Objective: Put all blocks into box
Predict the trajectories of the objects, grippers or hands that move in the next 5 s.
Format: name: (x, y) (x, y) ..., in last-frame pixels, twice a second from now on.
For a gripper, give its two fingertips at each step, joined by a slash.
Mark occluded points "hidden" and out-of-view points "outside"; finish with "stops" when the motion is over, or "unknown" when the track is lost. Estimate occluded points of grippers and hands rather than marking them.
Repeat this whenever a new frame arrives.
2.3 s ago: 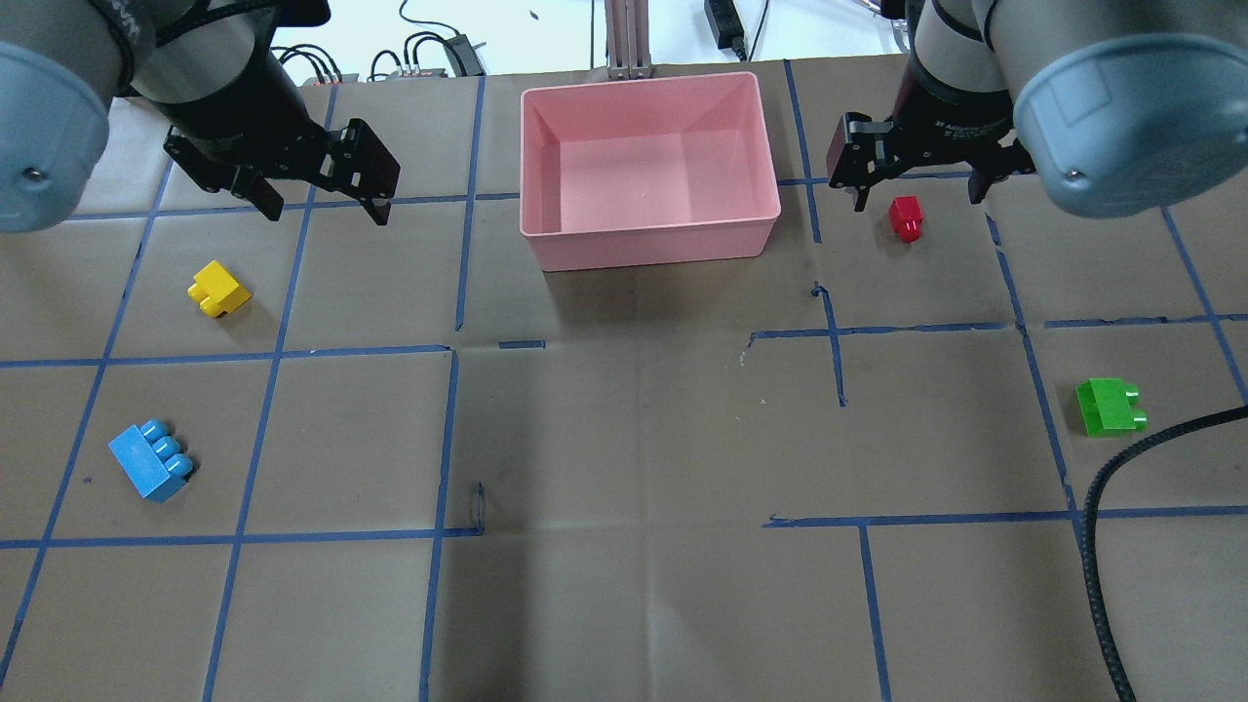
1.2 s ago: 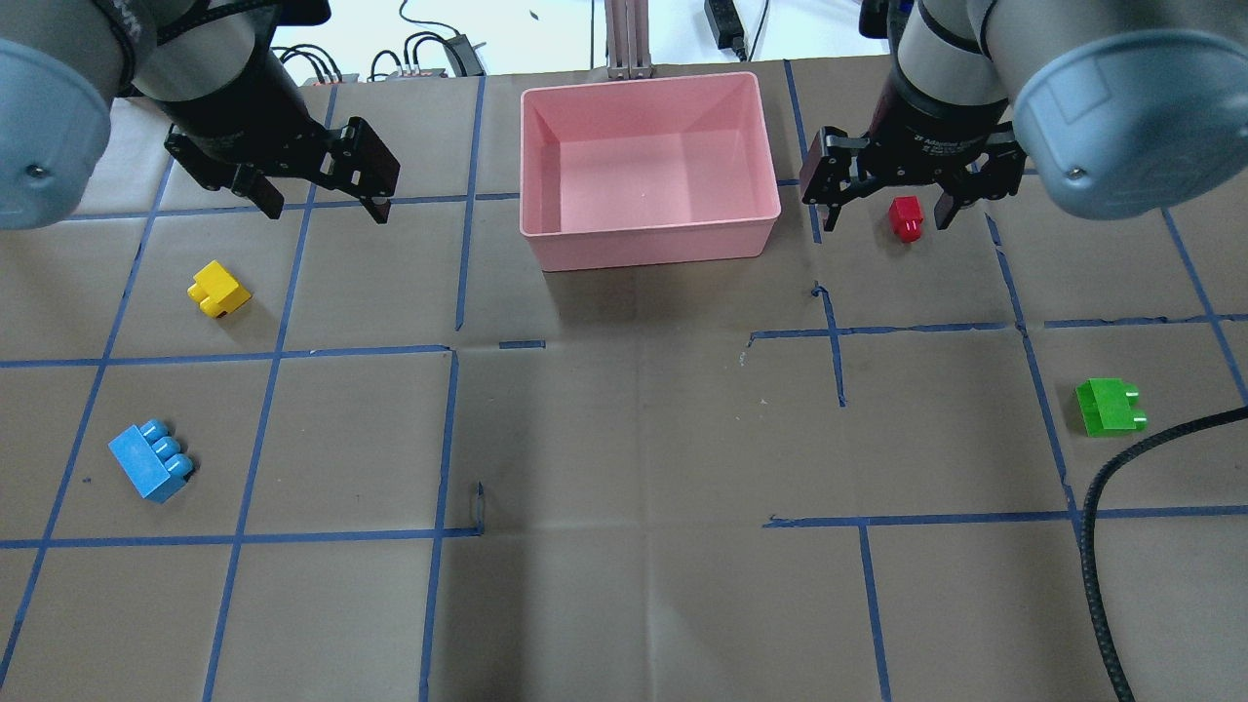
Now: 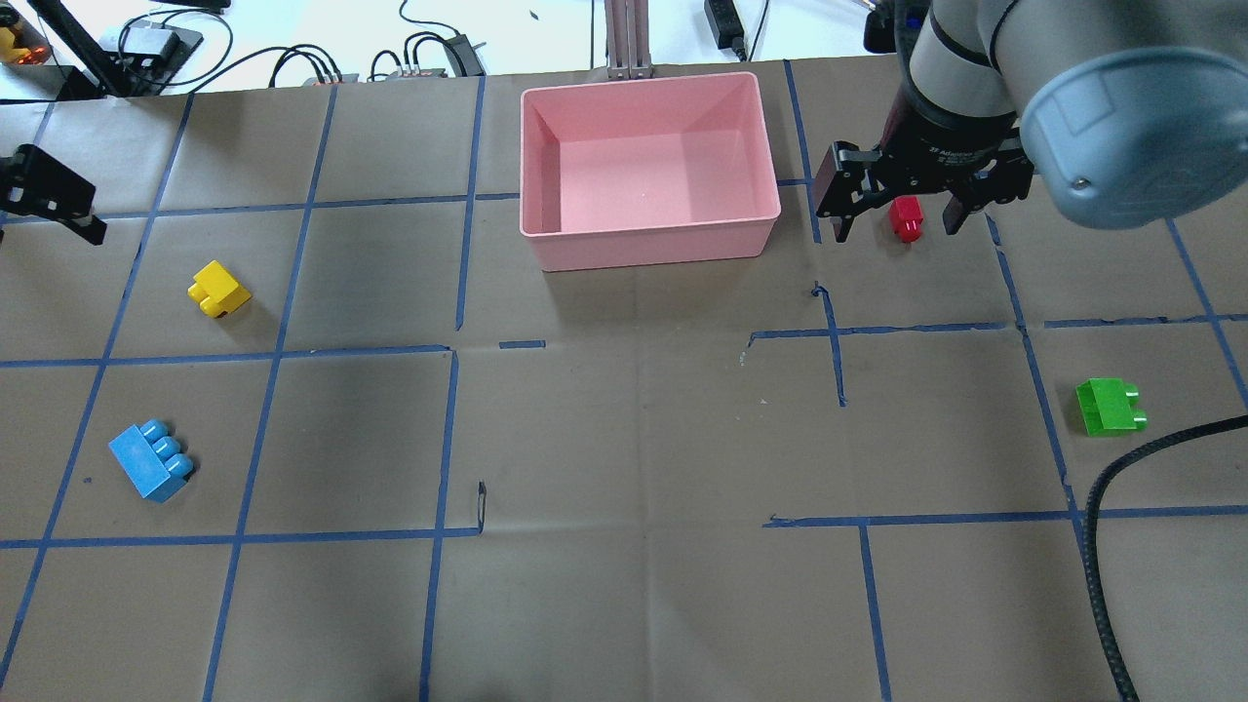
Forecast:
green block: (1110, 406) (1110, 406) (1110, 406) (1110, 406) (1110, 406) (1110, 406) (1110, 406) (1110, 406) (1110, 406) (1115, 408) (1148, 396)
robot's left gripper: (14, 247)/(108, 239) outside/(29, 292) outside/(37, 324) (16, 414)/(91, 359) (73, 438)/(140, 387) (104, 448)/(165, 401) (110, 464)/(168, 418) (117, 471)/(176, 425) (133, 466)/(174, 433) (149, 450)/(170, 433) (157, 439)/(162, 434)
robot's right gripper: (847, 232)/(948, 227) (1005, 240)/(1108, 230) (1116, 286)/(1215, 279) (1109, 335)/(1197, 329) (1109, 381)/(1192, 381) (1108, 385)/(1186, 387) (1094, 397)/(1168, 399) (1085, 404)/(1158, 406) (1081, 411)/(1153, 413) (1095, 422)/(1156, 423) (1142, 424)/(1151, 424)

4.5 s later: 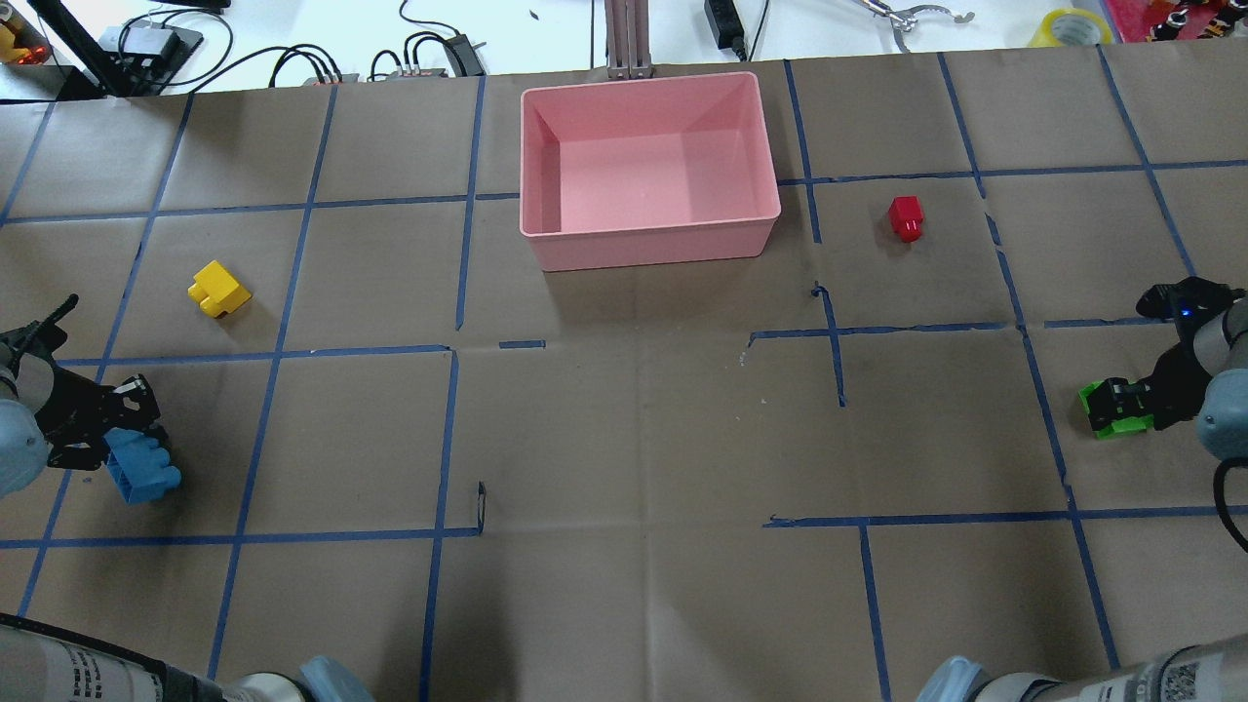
blue block: (140, 464) (145, 458) (124, 425) (95, 338) (158, 240) (296, 155) (411, 117) (500, 132) (563, 170) (572, 193) (573, 193)
green block: (1115, 408) (1148, 396) (1189, 365) (1226, 259) (1145, 150) (968, 81) (814, 74) (687, 143) (612, 184) stops
robot's left gripper: (149, 450)/(170, 433) (157, 439)/(162, 434) (144, 415)/(149, 411) (95, 314)/(102, 310) (141, 216)/(147, 213) (276, 121)/(283, 119) (479, 94)/(485, 92) (564, 123)/(572, 120) (550, 124)/(600, 107) (506, 100)/(573, 74) (352, 77)/(421, 44)
robot's right gripper: (1096, 422)/(1156, 423) (1143, 424)/(1151, 424) (1180, 400)/(1189, 400) outside (1158, 165)/(1168, 164) (973, 99)/(980, 99) (789, 59)/(795, 60) (688, 86)/(724, 95) (679, 89)/(743, 105) (795, 85)/(864, 93) (890, 115)/(958, 103)

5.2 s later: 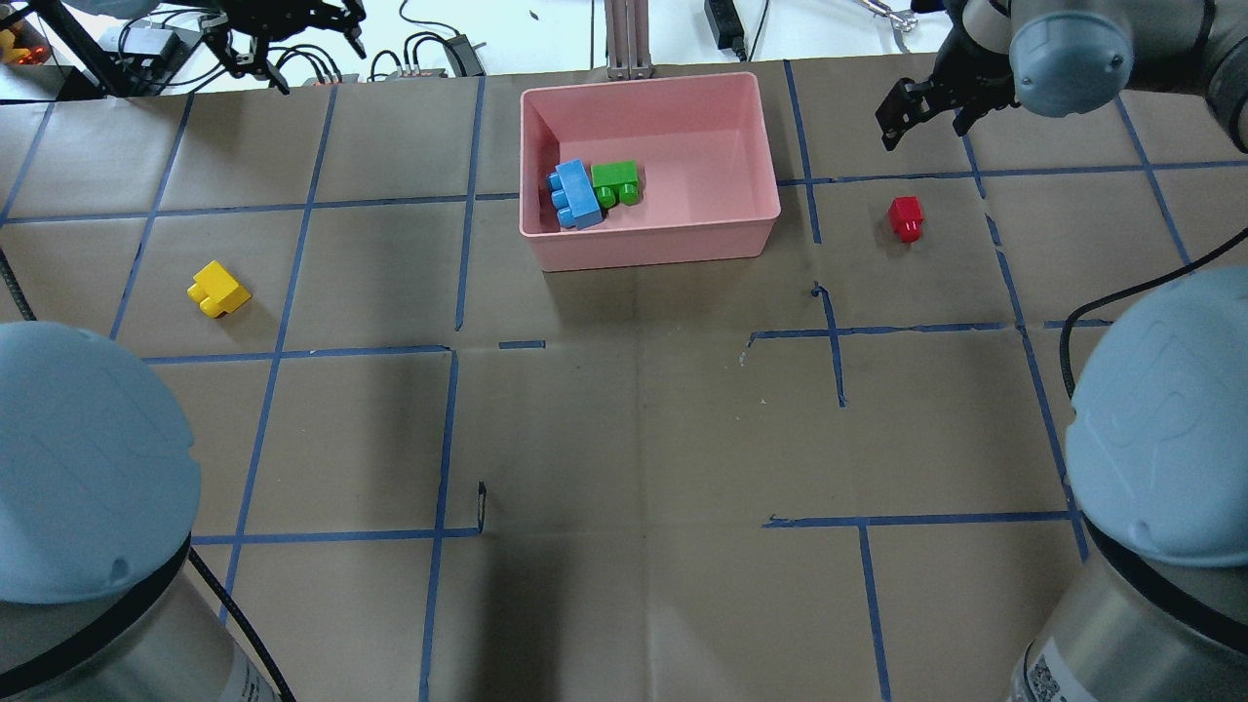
red block: (905, 218) (905, 218) (905, 218) (910, 220) (926, 194) (855, 171) (767, 149) (686, 133) (686, 188) (686, 224) (686, 224)
yellow block: (218, 291) (218, 291) (218, 291) (218, 291) (218, 291) (218, 291) (218, 291) (218, 290) (220, 285) (216, 271) (203, 242)
robot's left gripper: (288, 90)/(356, 57) (148, 142)/(213, 107) (136, 199)/(196, 155) (139, 262)/(202, 219) (166, 277)/(224, 236) (194, 295)/(248, 256) (200, 307)/(253, 269) (203, 310)/(253, 275) (209, 306)/(243, 283) (212, 299)/(236, 283) (220, 289)/(224, 286)
robot's right gripper: (891, 144)/(956, 132) (883, 202)/(944, 191) (884, 222)/(944, 213) (895, 229)/(925, 224) (908, 207)/(931, 203) (935, 127)/(962, 124) (815, 103)/(844, 106) (665, 131)/(690, 141) (631, 135)/(668, 152) (655, 115)/(721, 141) (800, 148)/(880, 168)

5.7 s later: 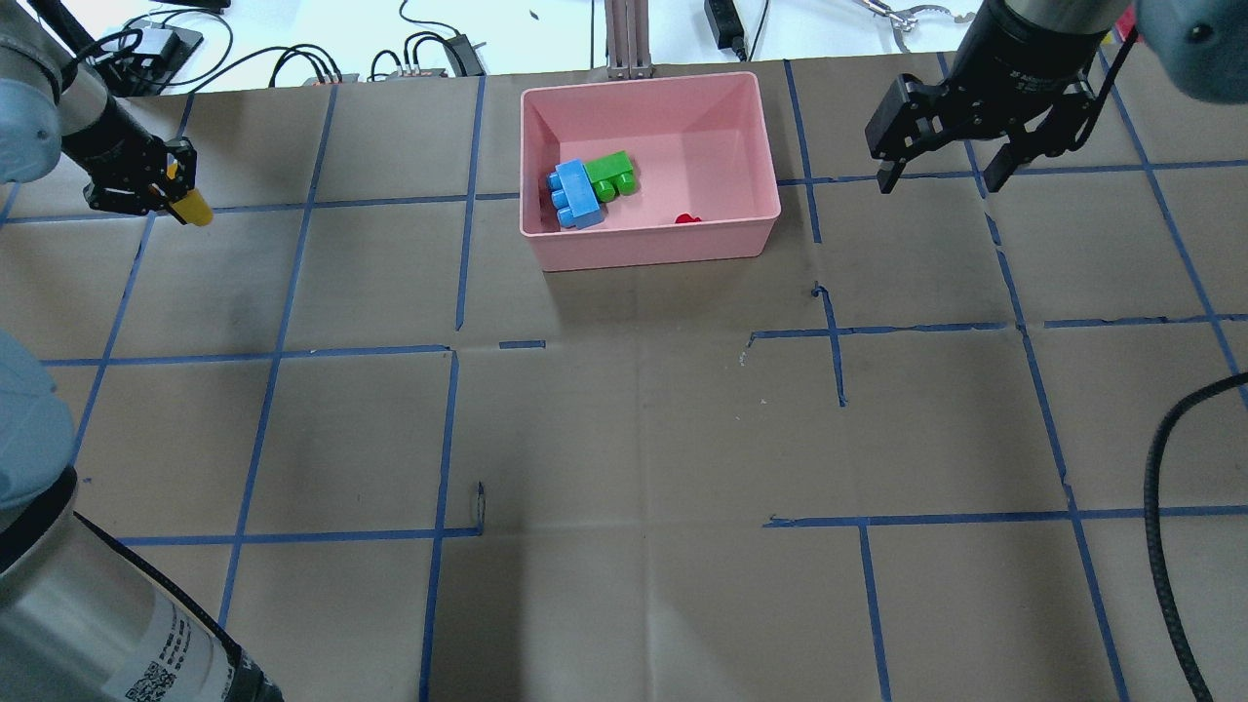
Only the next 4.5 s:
yellow block: (185, 201) (305, 137) (440, 97) (548, 147) (564, 185) (556, 193) stops
robot's left gripper: (190, 220)/(195, 218) (261, 124)/(266, 122) (441, 110)/(447, 109) (552, 145)/(559, 144) (541, 138)/(593, 130) (482, 92)/(552, 78) (358, 101)/(437, 83) (303, 183)/(396, 172) (299, 208)/(396, 199) (298, 204)/(394, 196)
robot's right gripper: (886, 186)/(983, 186) (858, 224)/(961, 218) (839, 223)/(943, 216) stops

